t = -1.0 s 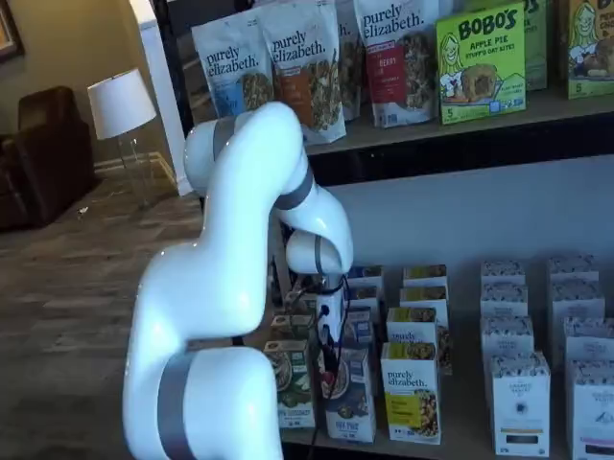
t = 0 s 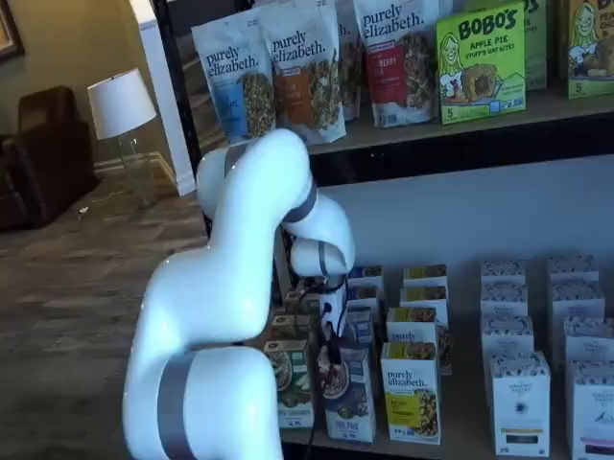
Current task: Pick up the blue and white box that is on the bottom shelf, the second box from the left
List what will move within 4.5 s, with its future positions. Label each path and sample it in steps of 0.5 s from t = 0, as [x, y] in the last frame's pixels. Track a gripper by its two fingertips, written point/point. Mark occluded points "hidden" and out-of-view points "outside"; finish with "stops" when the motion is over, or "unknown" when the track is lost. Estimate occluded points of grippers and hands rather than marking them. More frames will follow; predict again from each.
blue and white Flax Plus box: [347, 395] [347, 395] [347, 395] [347, 395] [347, 395] [347, 395] [347, 396] [344, 400] [341, 404] [339, 406]
gripper: [335, 358]/[342, 332] [338, 364]/[345, 338] [337, 376]/[344, 350] [338, 379]/[345, 354] [338, 379]/[343, 360] [338, 381]/[343, 362] [338, 380]/[342, 365] [335, 382]/[339, 367] [331, 385]/[335, 369] [328, 386]/[332, 370]

